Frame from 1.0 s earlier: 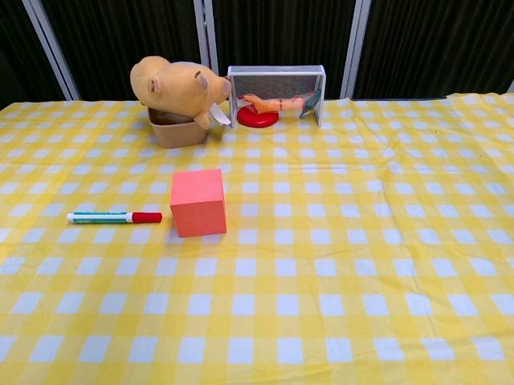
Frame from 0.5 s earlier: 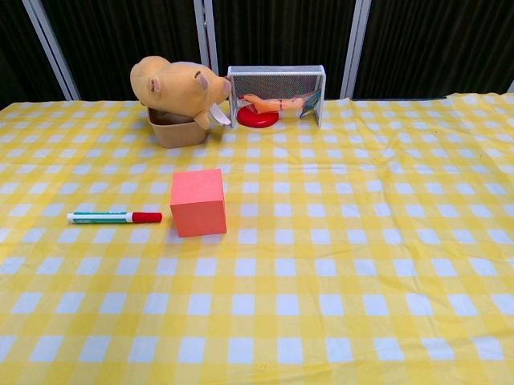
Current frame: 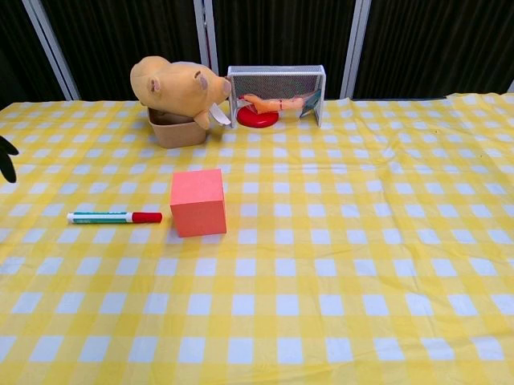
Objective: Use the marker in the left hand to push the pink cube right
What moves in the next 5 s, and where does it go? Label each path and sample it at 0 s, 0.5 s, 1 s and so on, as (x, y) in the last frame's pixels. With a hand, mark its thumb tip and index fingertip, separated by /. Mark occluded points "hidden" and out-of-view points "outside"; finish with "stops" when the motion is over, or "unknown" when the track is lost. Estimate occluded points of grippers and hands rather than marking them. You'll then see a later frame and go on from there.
marker with red cap: (115, 217) (115, 217) (115, 217) (115, 219) (108, 215) (122, 211) (158, 211) (189, 211) (206, 209) (211, 209) (246, 205)
pink cube: (198, 203) (198, 203) (198, 203) (198, 203) (198, 203) (207, 203) (229, 204) (261, 204) (279, 205) (283, 206) (320, 205)
five-fingered robot hand: (0, 218)/(13, 180) (75, 220)/(86, 197) (93, 226)/(101, 206) (103, 227)/(107, 213) (96, 222)/(101, 208) (112, 219)/(115, 206) (148, 219)/(150, 206) (178, 220)/(180, 206) (194, 218)/(197, 205) (198, 218)/(201, 205) (232, 214)/(235, 200)

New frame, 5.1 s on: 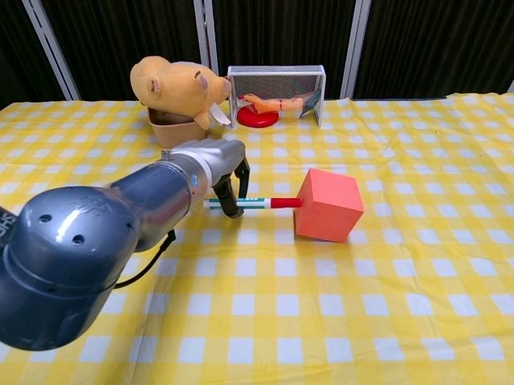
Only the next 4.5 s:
marker with red cap: (253, 204) (274, 209) (266, 208) (286, 214) (312, 215) (315, 213) (254, 208) (144, 200) (119, 216) (116, 226)
pink cube: (328, 205) (350, 210) (350, 212) (359, 212) (384, 213) (397, 214) stops
five-fingered robot hand: (239, 213)/(242, 199) (257, 218)/(261, 204) (252, 217)/(255, 203) (269, 224)/(273, 208) (294, 225)/(297, 209) (297, 223)/(300, 208) (240, 217)/(243, 202) (132, 208)/(136, 193) (95, 216)/(108, 186) (43, 212)/(67, 140)

